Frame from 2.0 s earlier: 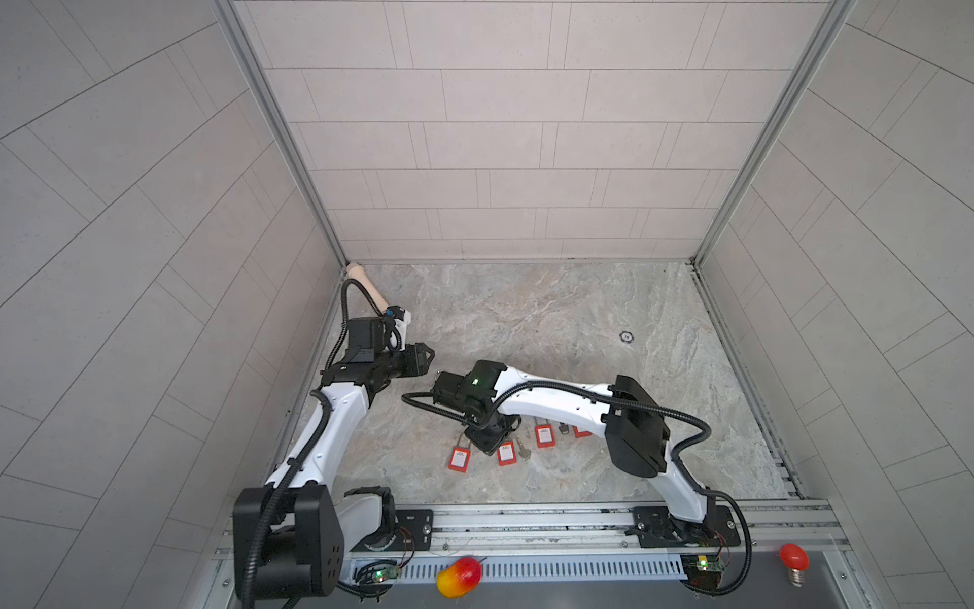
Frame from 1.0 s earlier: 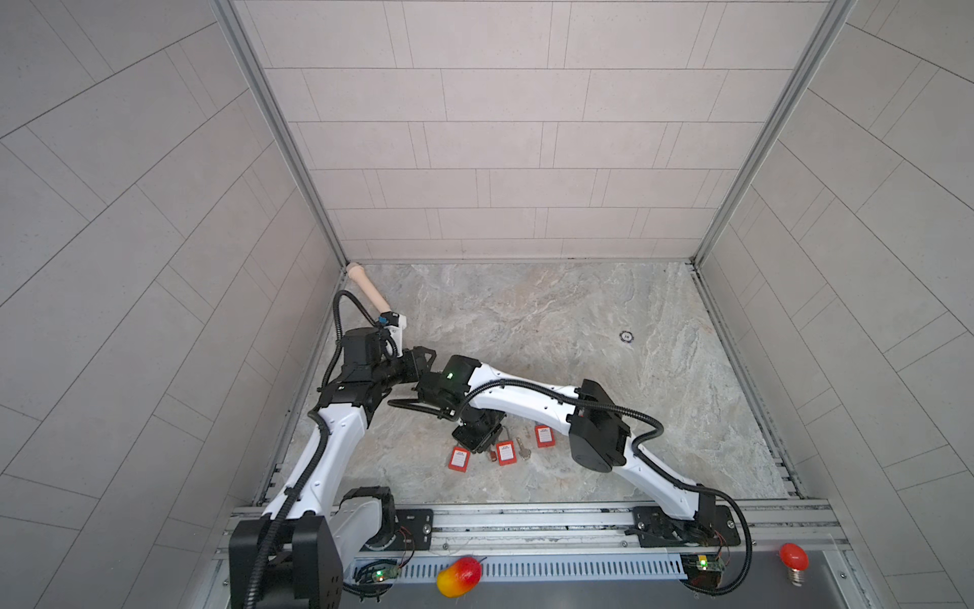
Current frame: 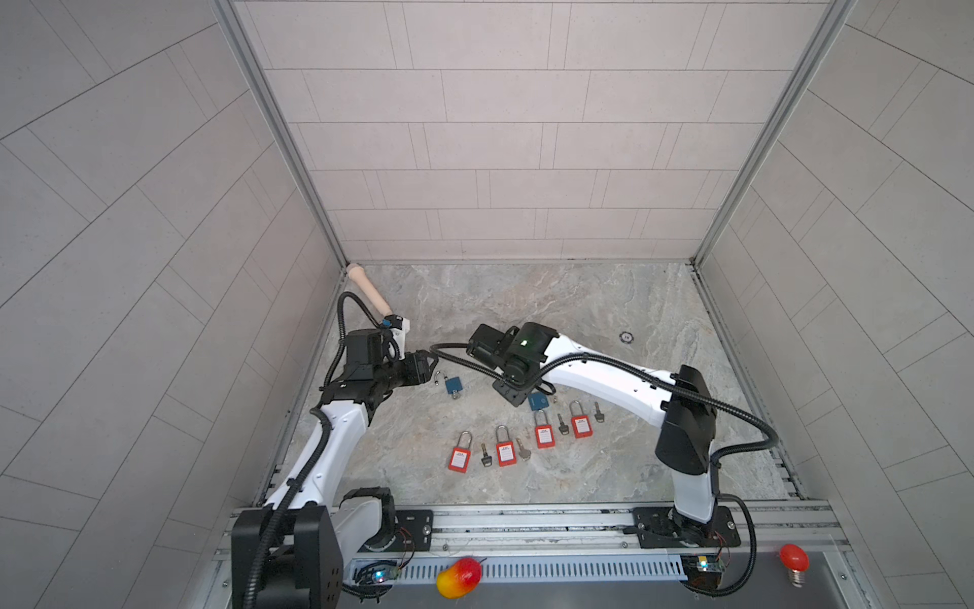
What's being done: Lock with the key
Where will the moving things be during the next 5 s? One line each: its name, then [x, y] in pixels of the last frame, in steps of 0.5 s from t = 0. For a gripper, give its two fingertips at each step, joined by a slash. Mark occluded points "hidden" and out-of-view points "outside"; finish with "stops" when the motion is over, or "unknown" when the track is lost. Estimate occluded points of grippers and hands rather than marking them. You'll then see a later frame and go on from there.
blue padlock: [453, 384] [453, 384] [453, 384] [453, 384] [453, 384] [453, 384] hidden hidden [475, 385] [476, 391] hidden
small metal key: [455, 396] [455, 396] [455, 396] [455, 396] [455, 396] [455, 396] [464, 394] [476, 393] [478, 395] [481, 401] hidden
left gripper: [434, 371]/[438, 359] [445, 373]/[450, 361] [453, 373]/[457, 361] [448, 376]/[452, 363] [446, 381]/[447, 367] [451, 384]/[455, 372] [464, 389]/[470, 378] [473, 384]/[482, 376] [476, 380]/[487, 375] [481, 384]/[492, 375] [458, 368]/[460, 353]
right gripper: [510, 402]/[522, 399] [527, 397]/[540, 392] [532, 402]/[546, 397] [534, 405]/[547, 399] [525, 400]/[537, 394] [538, 377]/[550, 372] [548, 369]/[561, 366] [540, 366]/[553, 366] [518, 375]/[530, 376] [514, 382]/[526, 383] [492, 395]/[505, 398]

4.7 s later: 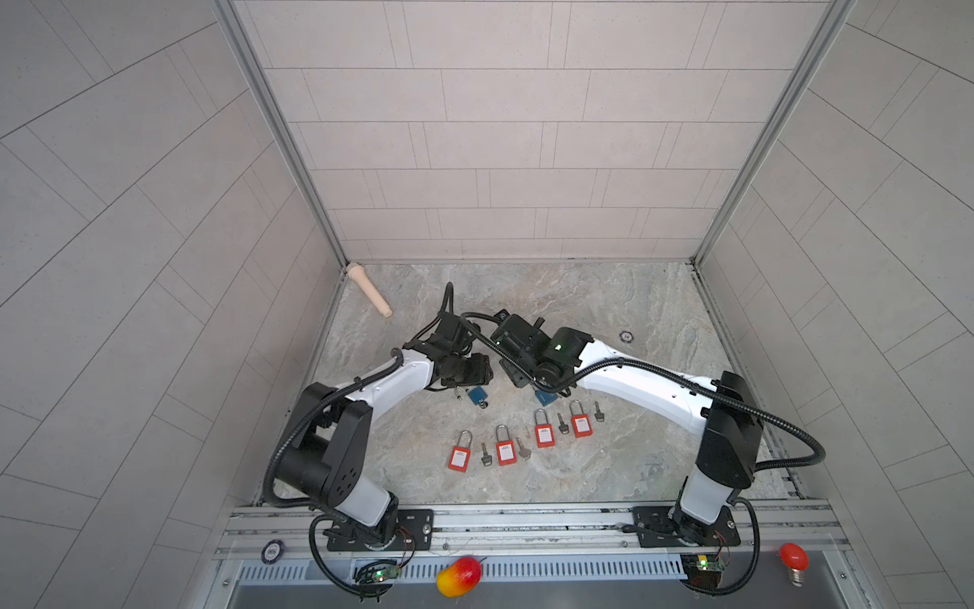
blue padlock: [476, 394] hidden hidden hidden hidden [493, 362] [500, 367] [510, 369] stops
left gripper: [482, 384]/[492, 373] [442, 357]/[440, 340] [428, 355]/[421, 337] [422, 353]/[415, 333] [425, 354]/[417, 334] [430, 357]/[431, 339] [457, 370]/[468, 354] [487, 380]/[498, 369] [499, 381]/[504, 373] [505, 376]/[508, 370] [509, 374]/[510, 370]
right gripper: [513, 384]/[525, 384] [477, 403]/[491, 408] [465, 405]/[478, 413] [468, 403]/[480, 407] [474, 402]/[484, 402] [490, 379]/[497, 382] [505, 367]/[510, 374] [515, 369]/[518, 377] [517, 374]/[521, 381] [523, 388]/[529, 393] [526, 394]/[533, 399]

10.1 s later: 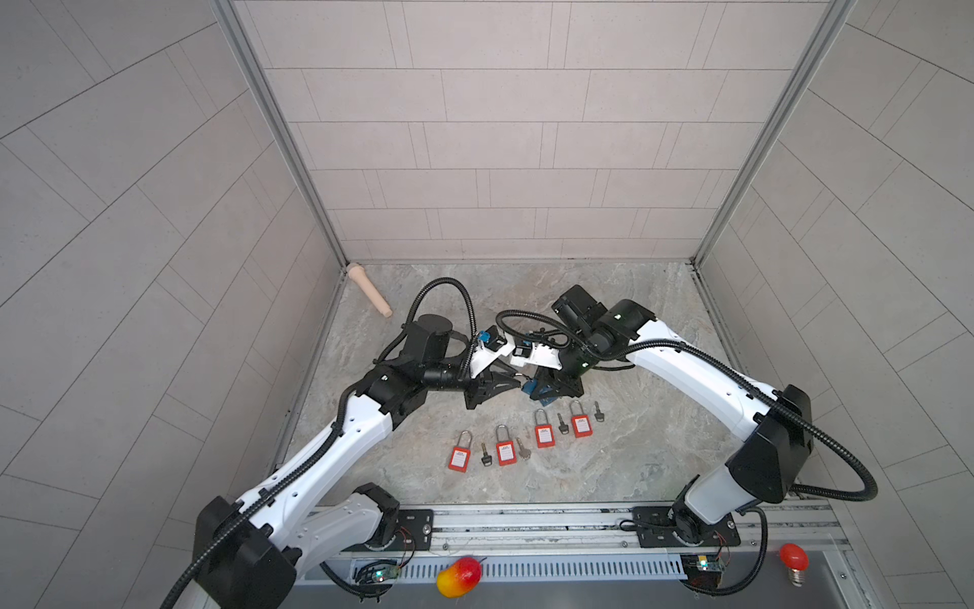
left gripper: [521, 384]/[522, 376] [521, 383]/[523, 377] [524, 380]/[526, 375] [527, 375]/[529, 370] [530, 368]/[532, 363] [531, 365]/[533, 361] [531, 368]/[532, 364] [530, 373]/[532, 369] [530, 378]/[531, 374] [527, 378]/[529, 373] [516, 364]/[517, 359]
right gripper: [531, 391]/[536, 397] [533, 394]/[538, 400] [535, 391]/[539, 397] [538, 384]/[542, 390] [540, 377]/[544, 383] [540, 375]/[545, 381] [541, 377]/[545, 382] [545, 383]/[549, 388] [549, 389]/[552, 393] [549, 391]/[552, 396] [555, 405]/[560, 410]

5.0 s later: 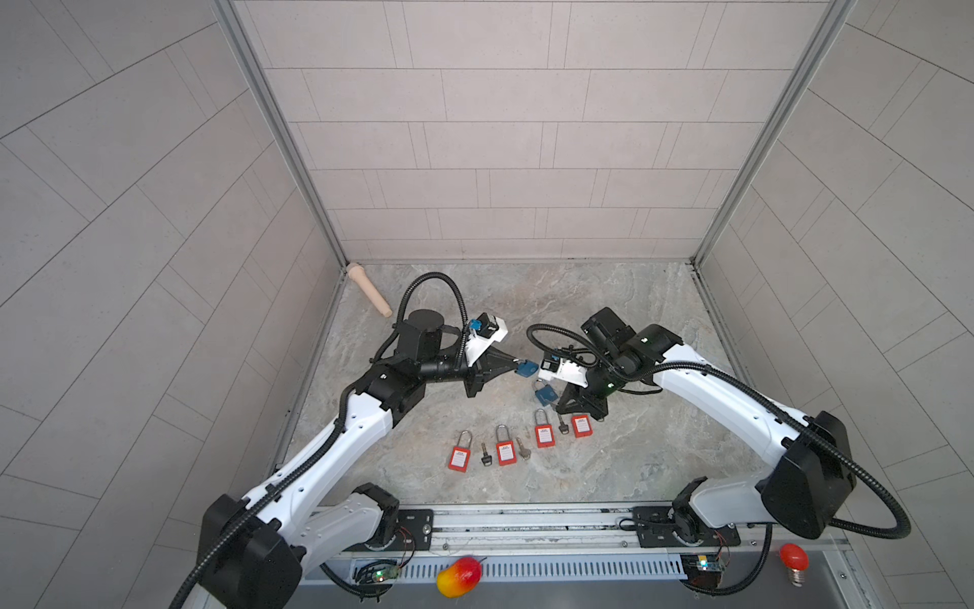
blue padlock: [524, 367] [495, 396] stops
left gripper: [516, 364]/[517, 359] [489, 391]/[493, 388] [490, 391]/[496, 390] [493, 400]/[499, 399] [490, 394]/[501, 391] [460, 344]/[469, 333] [446, 362]/[457, 346] [440, 365]/[450, 346] [420, 375]/[432, 368] [417, 358]/[429, 353] [416, 347]/[428, 344]
right gripper: [555, 405]/[560, 410] [554, 393]/[558, 397] [533, 400]/[539, 405] [531, 396]/[537, 400] [527, 396]/[533, 400] [511, 400]/[517, 407] [509, 401]/[517, 409] [521, 379]/[531, 387] [629, 376]/[641, 375] [619, 355]/[632, 353] [619, 352]/[632, 350]

